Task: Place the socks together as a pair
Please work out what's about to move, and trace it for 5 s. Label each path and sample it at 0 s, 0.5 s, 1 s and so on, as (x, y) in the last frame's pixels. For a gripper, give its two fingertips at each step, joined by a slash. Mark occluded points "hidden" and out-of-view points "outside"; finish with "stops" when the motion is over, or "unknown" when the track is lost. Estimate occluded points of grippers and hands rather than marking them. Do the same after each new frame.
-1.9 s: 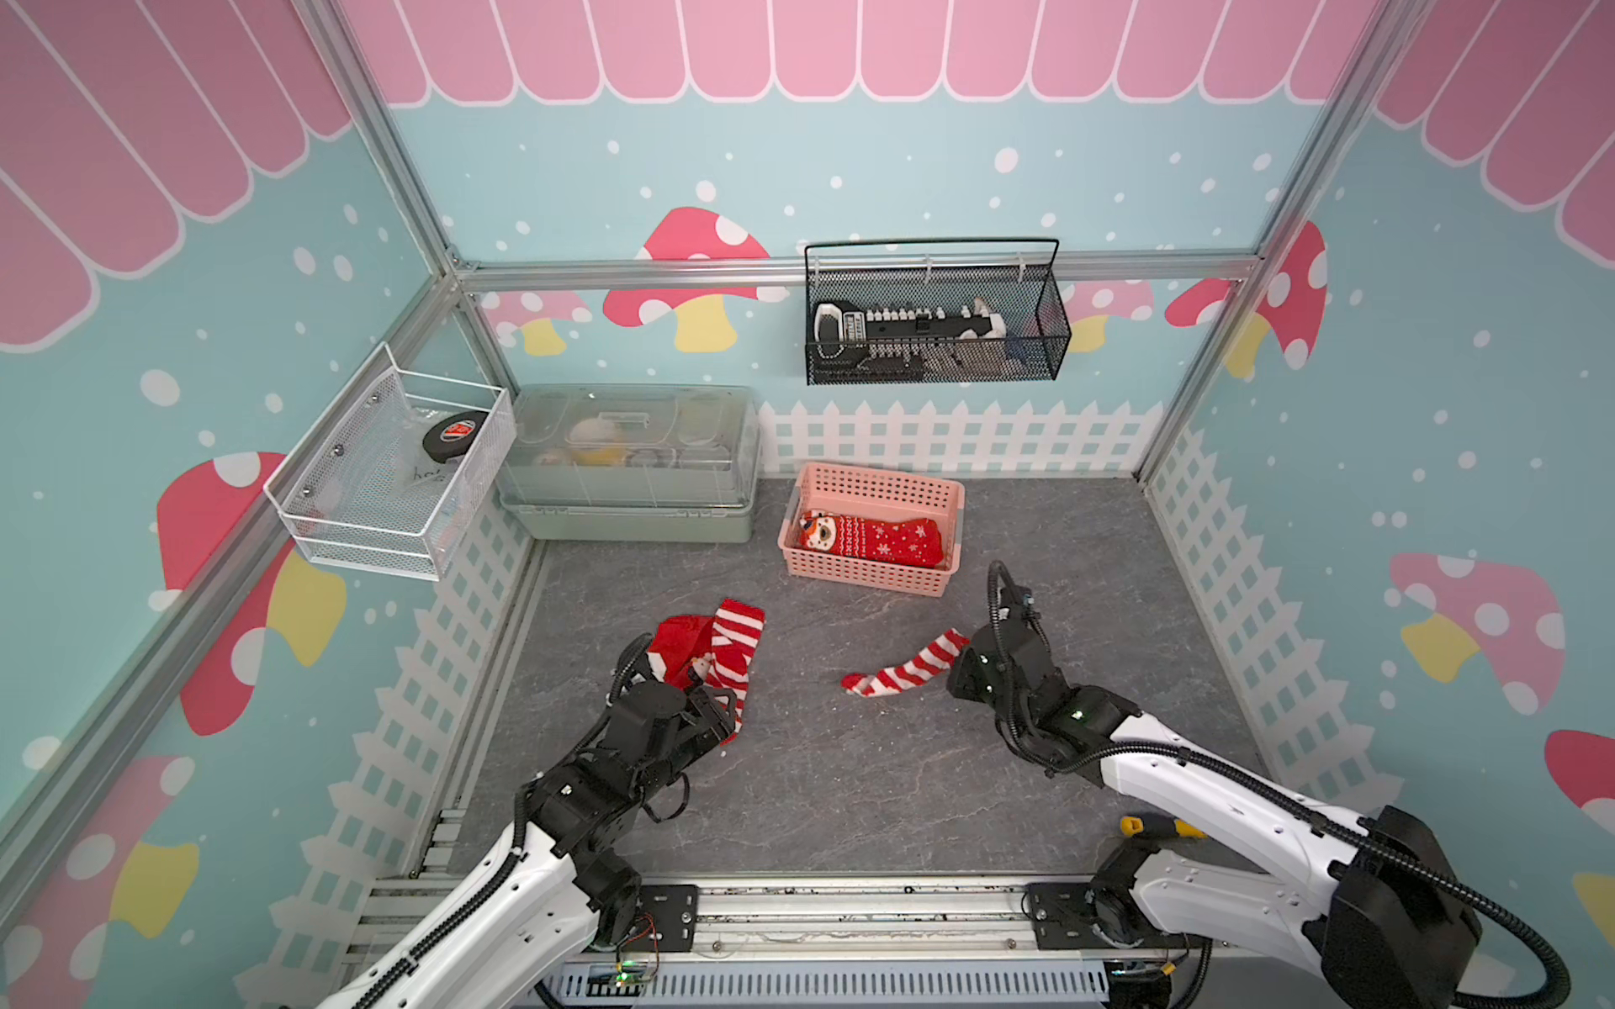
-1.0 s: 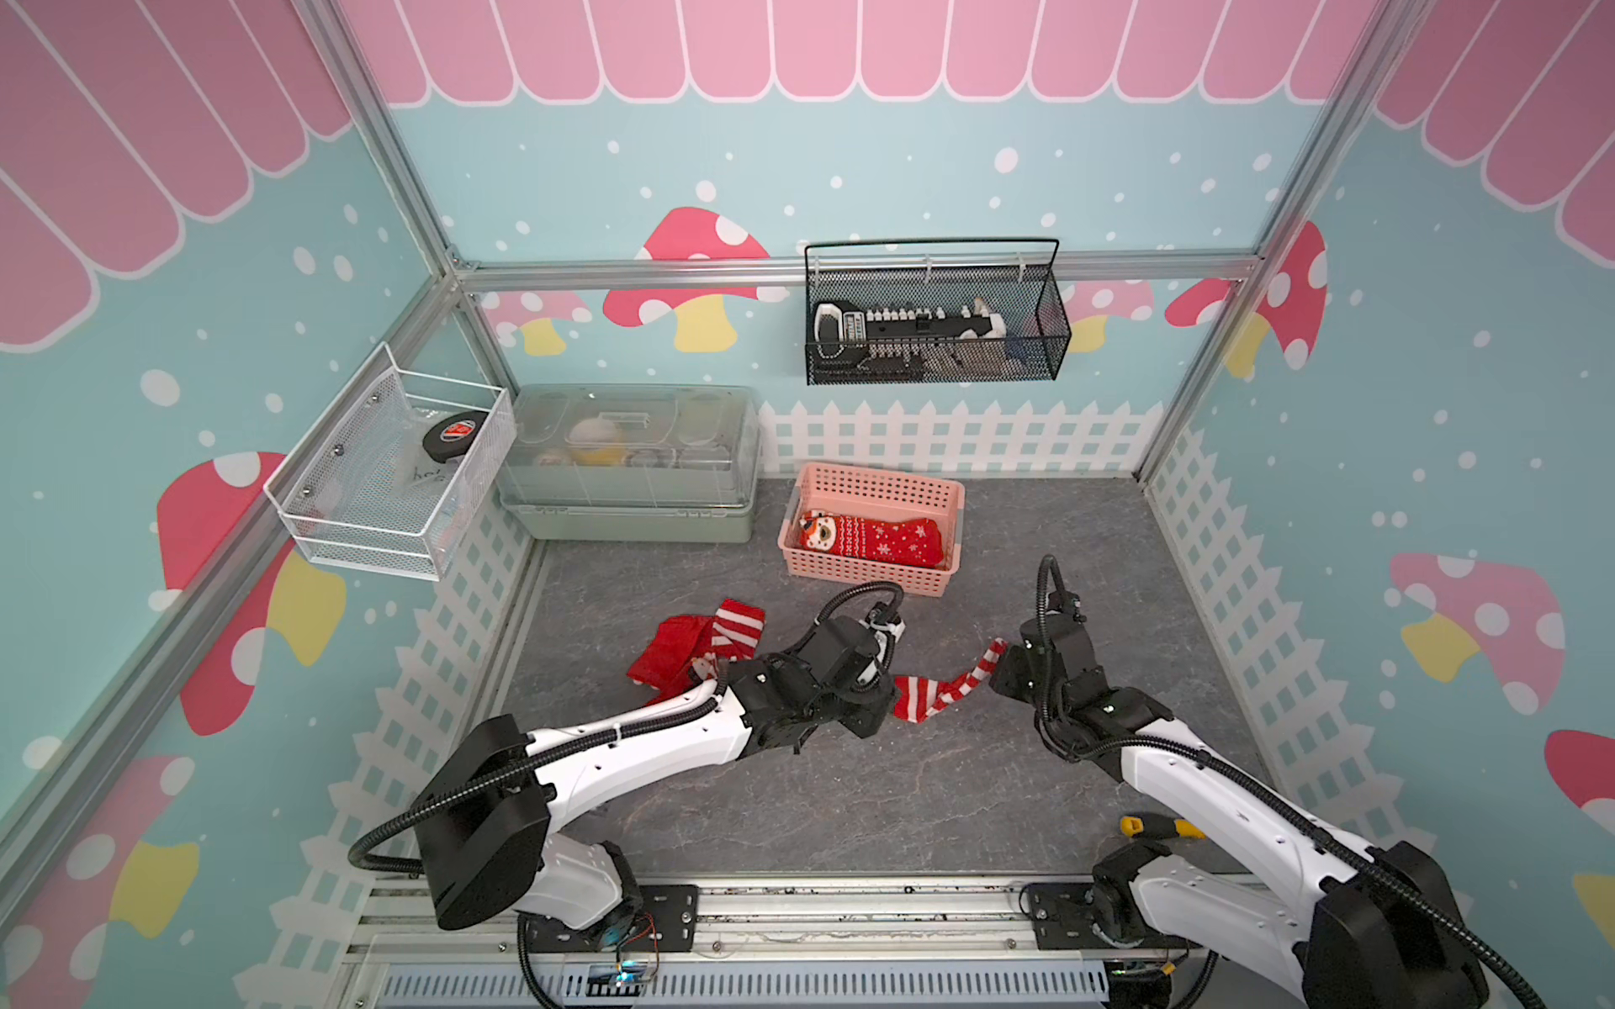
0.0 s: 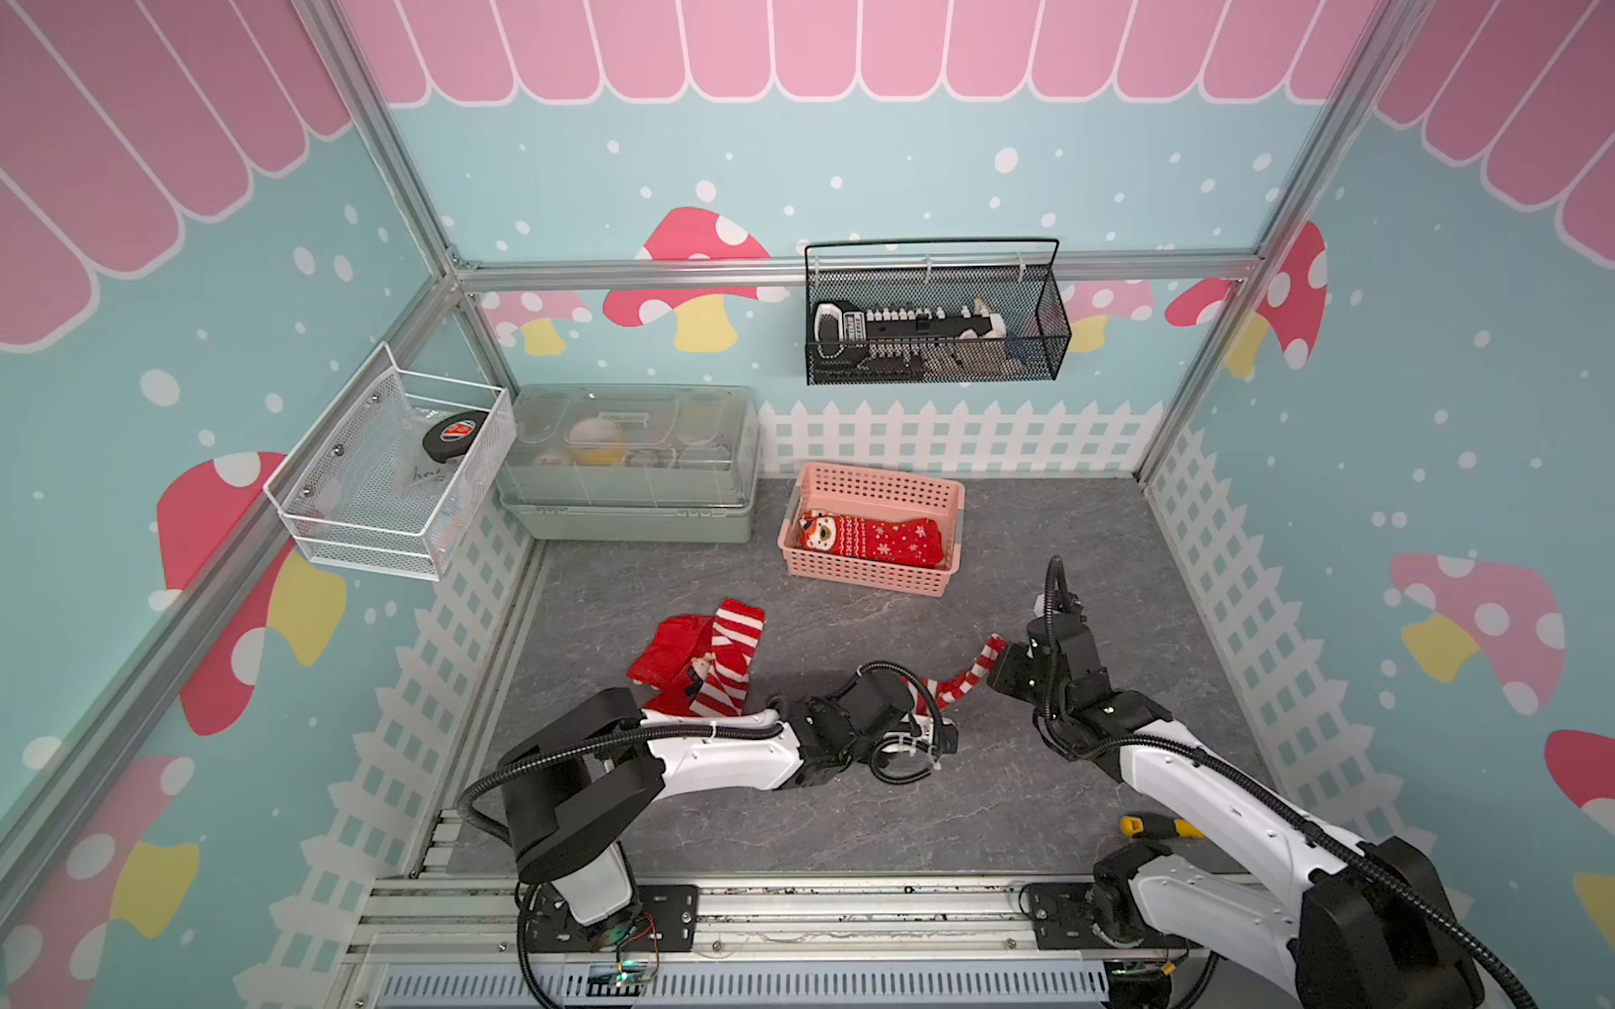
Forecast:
red-and-white striped Santa sock: (951, 684) (951, 684) (958, 684) (974, 686) (956, 709) (929, 719) (920, 706) (923, 710) (935, 725) stops
robot's left gripper: (896, 690)/(893, 723) (900, 698)/(893, 728) (912, 697)/(912, 697) (902, 744)/(902, 744) (873, 799)/(874, 800) (865, 773)/(867, 777) (838, 714)/(861, 733) (807, 694)/(839, 701) (773, 703)/(807, 703) (755, 707)/(792, 703) (712, 720)/(756, 707)
robot's right gripper: (1002, 655)/(1003, 655) (1000, 654)/(1001, 654) (1002, 656)/(1003, 656) (1010, 649)/(1011, 649) (996, 672)/(996, 672) (983, 680)/(984, 680) (970, 657)/(970, 657) (987, 677)/(989, 678) (1008, 715)/(1029, 725) (982, 713)/(994, 716) (880, 713)/(887, 714)

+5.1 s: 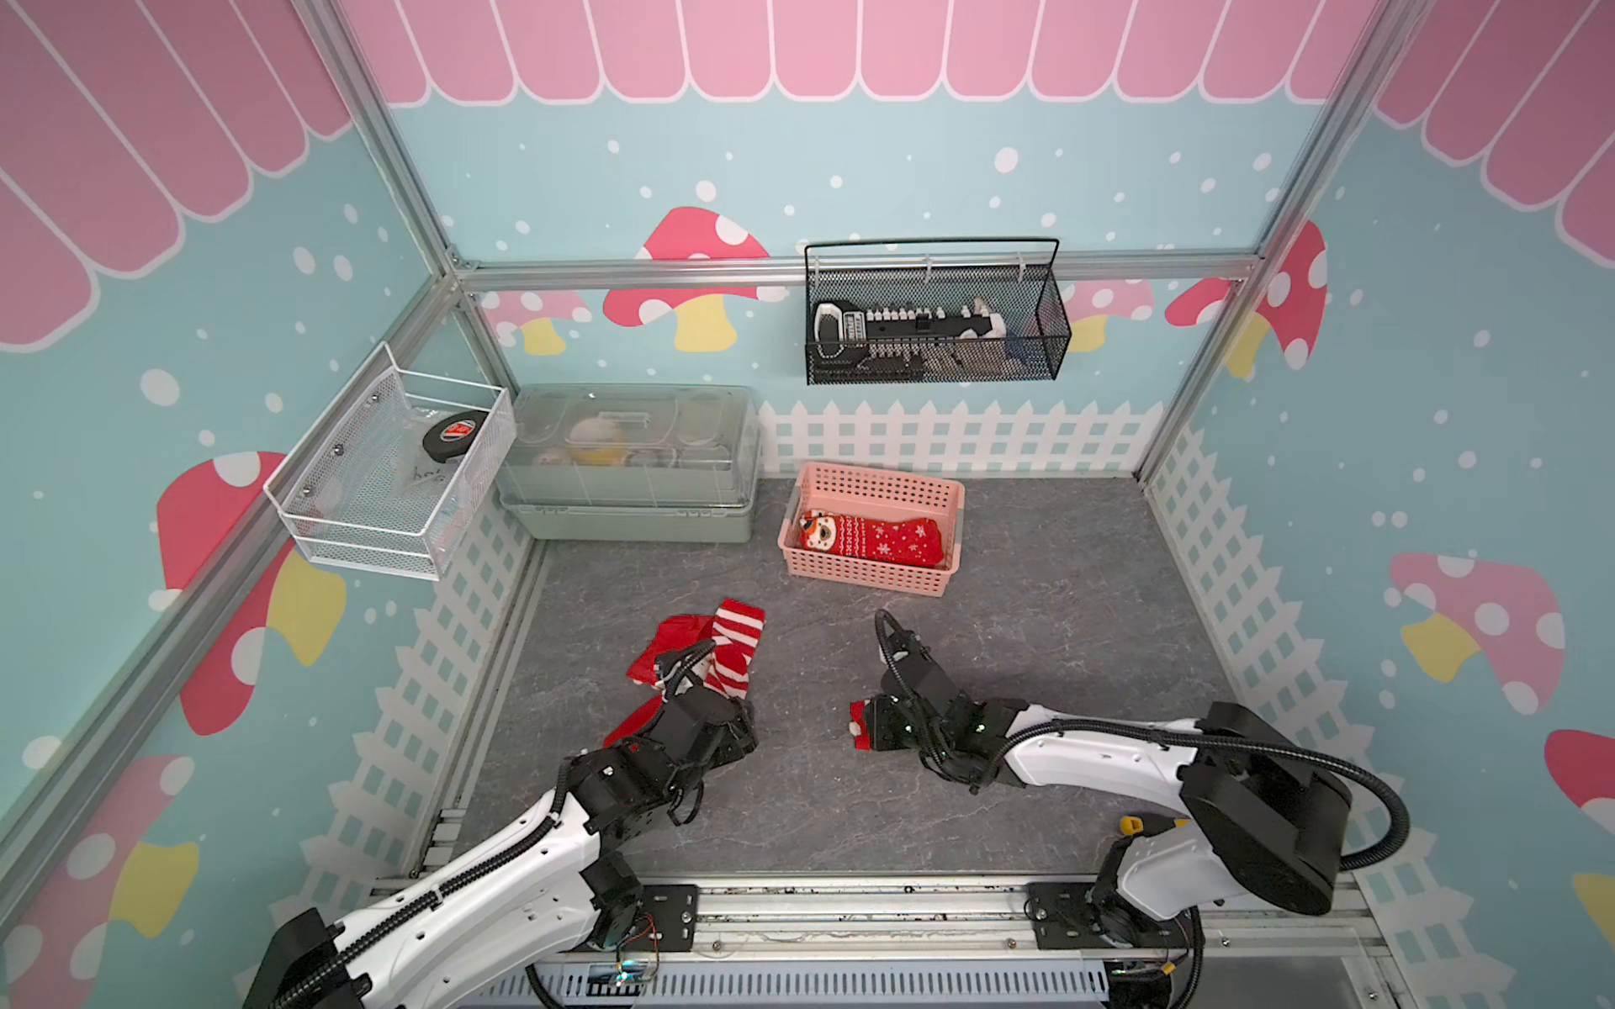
red-and-white striped Santa sock: (936, 726) (918, 724) (888, 719) stops
robot's left gripper: (706, 723)/(749, 708) (686, 728)/(732, 709) (681, 732)/(724, 709) (696, 743)/(734, 722) (706, 746)/(735, 728) (725, 732)/(732, 727) (737, 692)/(737, 692) (696, 717)/(725, 705) (704, 731)/(729, 720) (726, 719)/(726, 719) (758, 641)/(758, 641)
robot's right gripper: (866, 712)/(872, 713) (835, 724)/(840, 724) (808, 703)/(815, 703) (888, 669)/(900, 667) (946, 677)/(958, 674) (952, 672)/(963, 670) (954, 672)/(966, 670) (951, 672)/(965, 669) (949, 673)/(963, 669) (944, 674)/(961, 670) (915, 685)/(945, 667)

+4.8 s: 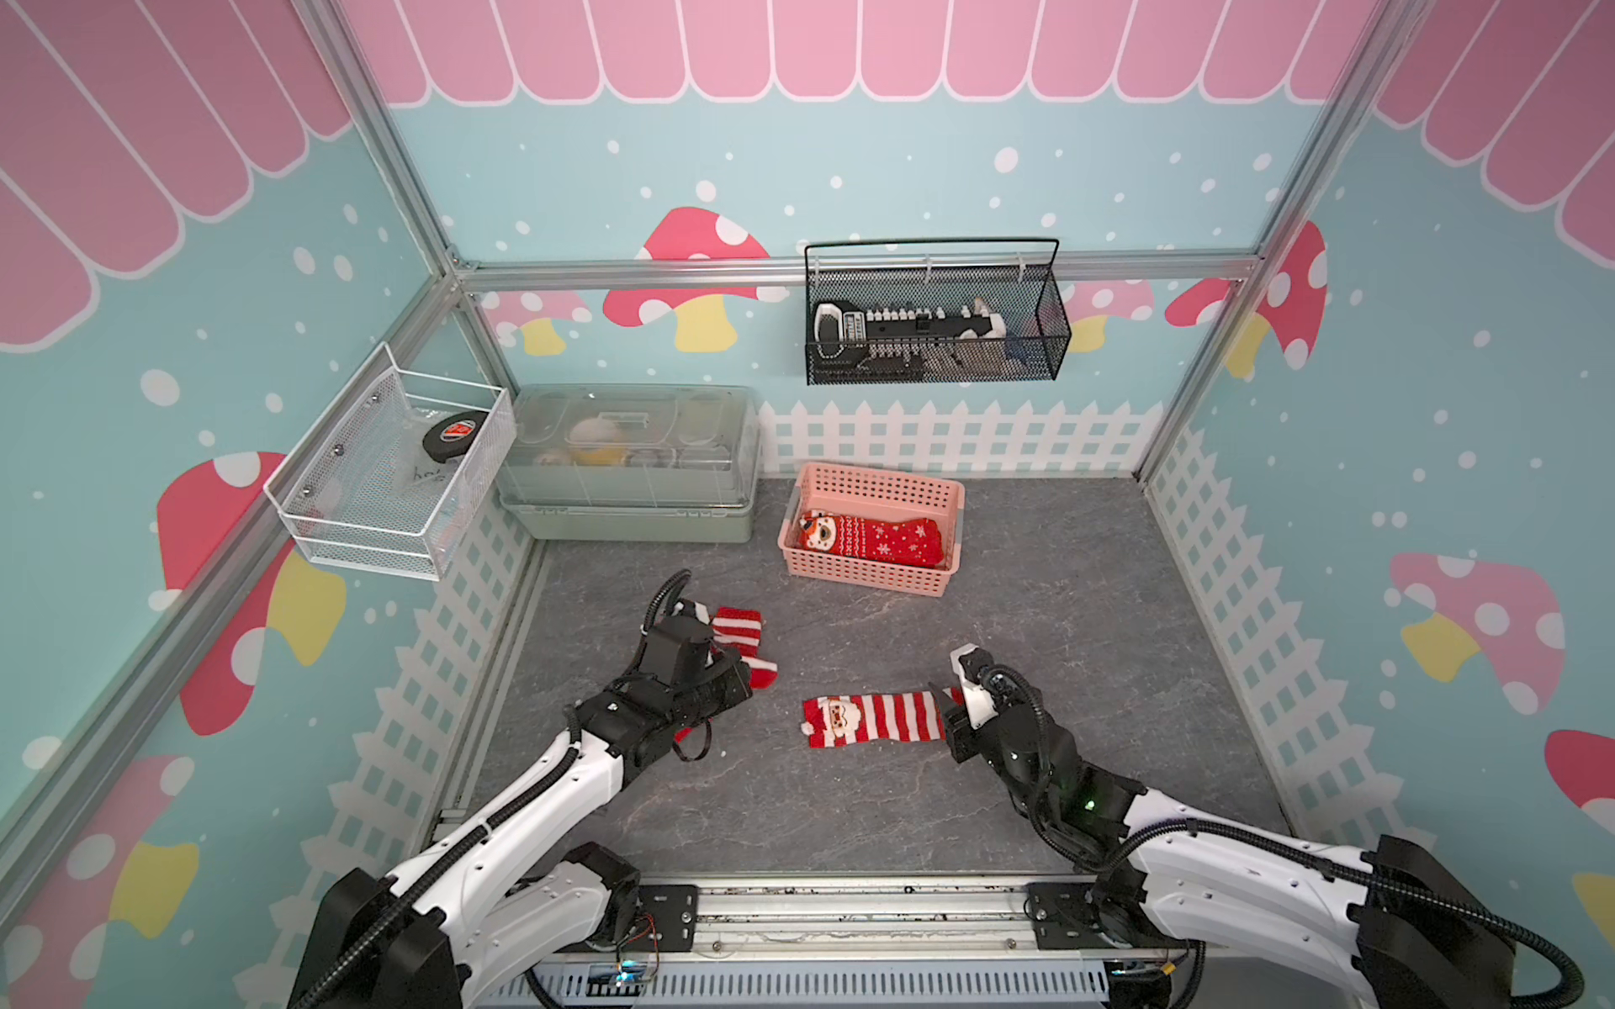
red-and-white striped Santa sock: (742, 653) (778, 666) (805, 681) (808, 669) (834, 677) (866, 682) (883, 684) stops
robot's left gripper: (747, 670)/(747, 670) (779, 625)/(779, 625) (804, 653)/(804, 653) (743, 654)/(780, 645) (671, 681)/(716, 662) (712, 703)/(750, 685) (771, 713)/(796, 702) (800, 708)/(819, 698) (818, 703)/(833, 695) (825, 699)/(831, 696) (830, 678)/(830, 678)
robot's right gripper: (931, 685)/(958, 673) (872, 669)/(901, 639) (813, 661)/(834, 630) (807, 642)/(807, 641) (819, 635)/(819, 635) (974, 663)/(1018, 674) (968, 654)/(1004, 655) (943, 644)/(965, 645) (939, 650)/(959, 652) (941, 654)/(948, 655) (948, 633)/(949, 633)

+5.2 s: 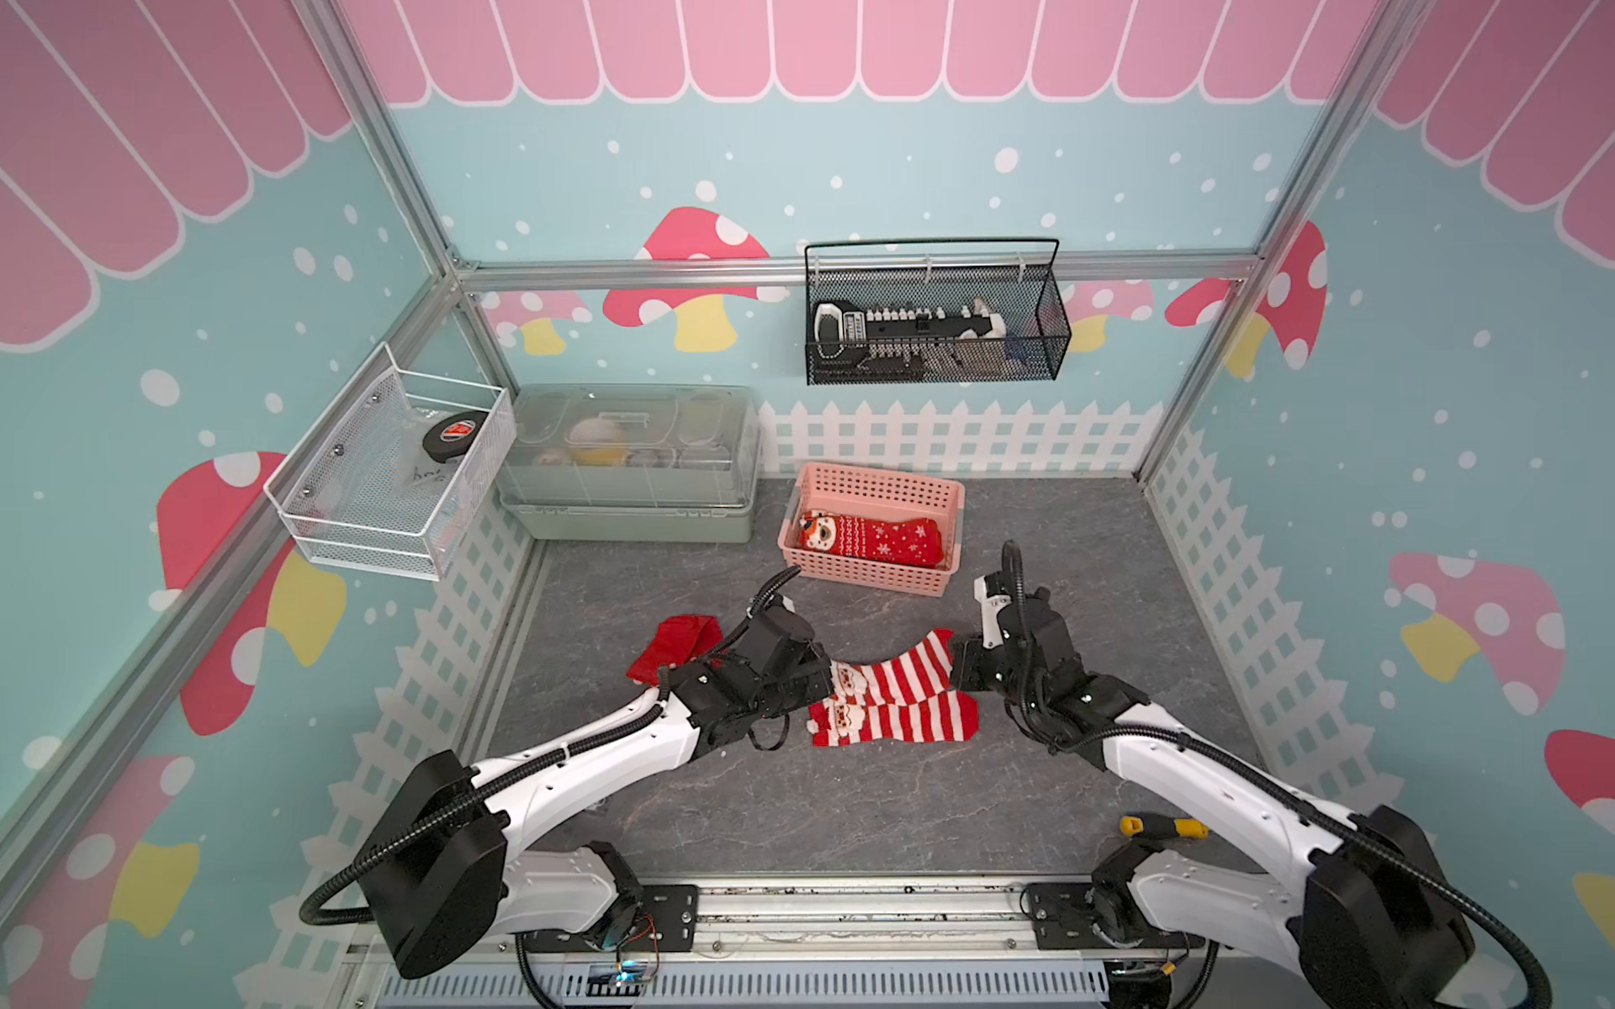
red-and-white striped Santa sock: (893, 719) (893, 719) (893, 719) (893, 719) (893, 719) (893, 719) (893, 719) (893, 719) (900, 693) (904, 636) (893, 548)
red-and-white striped Santa sock: (893, 676) (896, 704) (893, 709) (891, 716) (891, 719) (891, 719) (891, 719) (891, 719) (899, 692) (904, 634) (893, 545)
robot's left gripper: (827, 670)/(827, 670) (817, 690)/(817, 690) (822, 693)/(822, 693) (817, 708)/(817, 708) (800, 715)/(822, 709) (793, 717)/(825, 707) (803, 727)/(829, 718) (816, 728)/(819, 727) (813, 715)/(813, 715) (834, 652)/(834, 652) (820, 539)/(820, 539)
robot's right gripper: (950, 644)/(951, 644) (971, 696)/(971, 696) (967, 687)/(967, 687) (965, 706)/(971, 707) (954, 698)/(985, 706) (947, 702)/(982, 713) (941, 710)/(971, 722) (947, 717)/(952, 720) (951, 703)/(951, 703) (990, 645)/(991, 645) (955, 533)/(956, 533)

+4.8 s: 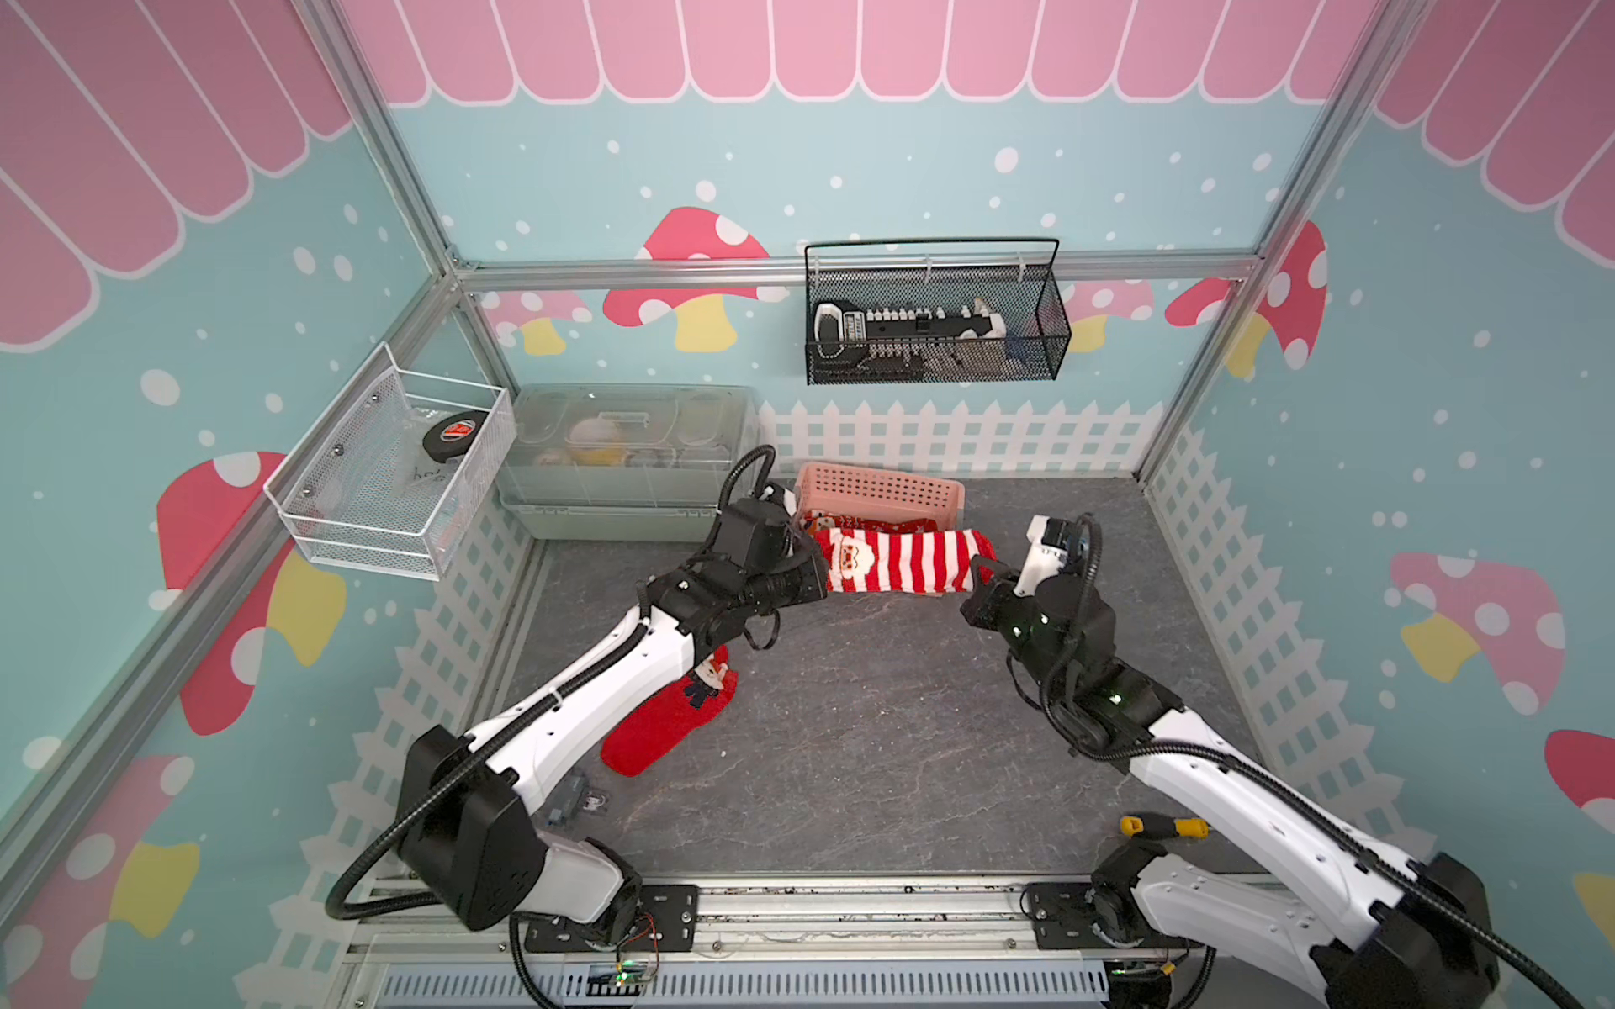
red-and-white striped Santa sock: (901, 563) (880, 528) (868, 532) stops
red-and-white striped Santa sock: (901, 560) (880, 525) (868, 529) stops
robot's left gripper: (823, 566)/(823, 566) (827, 522)/(827, 522) (814, 521)/(814, 521) (815, 503)/(846, 501) (829, 512)/(865, 512) (750, 600)/(788, 596) (670, 702)/(710, 690) (639, 732)/(681, 709) (677, 710)/(713, 691) (700, 694)/(731, 680) (723, 692)/(730, 689)
robot's right gripper: (974, 560)/(975, 560) (930, 508)/(931, 509) (918, 514)/(918, 515) (903, 503)/(927, 509) (950, 496)/(978, 501) (983, 599)/(1010, 600) (975, 671)/(1000, 668) stops

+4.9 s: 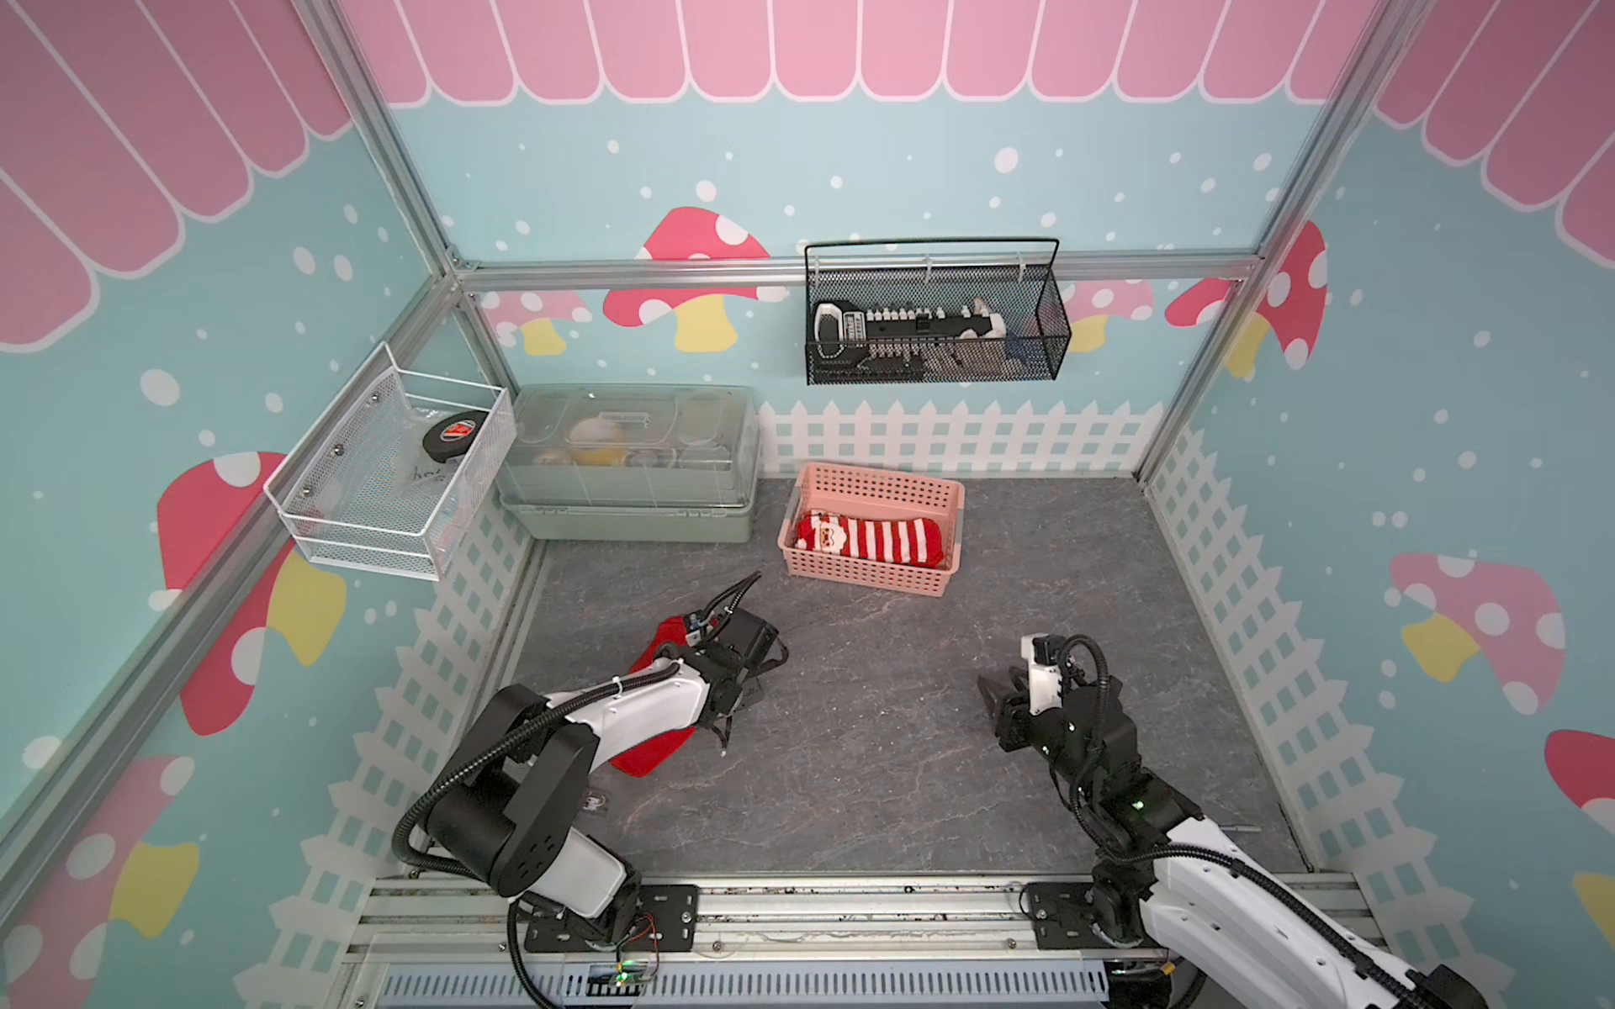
red sock with cartoon figure: (671, 716) (711, 693) (759, 655) (797, 625) (798, 627) (780, 662) (790, 704) (818, 716) (833, 711) (841, 708) (849, 704)
robot's left gripper: (721, 693)/(731, 688) (740, 675)/(740, 675) (765, 626)/(765, 626) (789, 597)/(789, 597) (786, 596)/(786, 596) (762, 626)/(762, 626) (742, 691)/(745, 685) (727, 704)/(745, 677) (745, 695)/(771, 675) (765, 710)/(793, 698) (788, 704)/(788, 704)
robot's right gripper: (981, 679)/(1006, 676) (981, 678)/(1006, 675) (962, 673)/(995, 668) (866, 674)/(896, 659) (820, 667)/(842, 657) (828, 681)/(828, 681) (848, 747)/(848, 747) (877, 730)/(877, 730) (922, 689)/(954, 683) (921, 700)/(939, 700) (915, 703)/(928, 703)

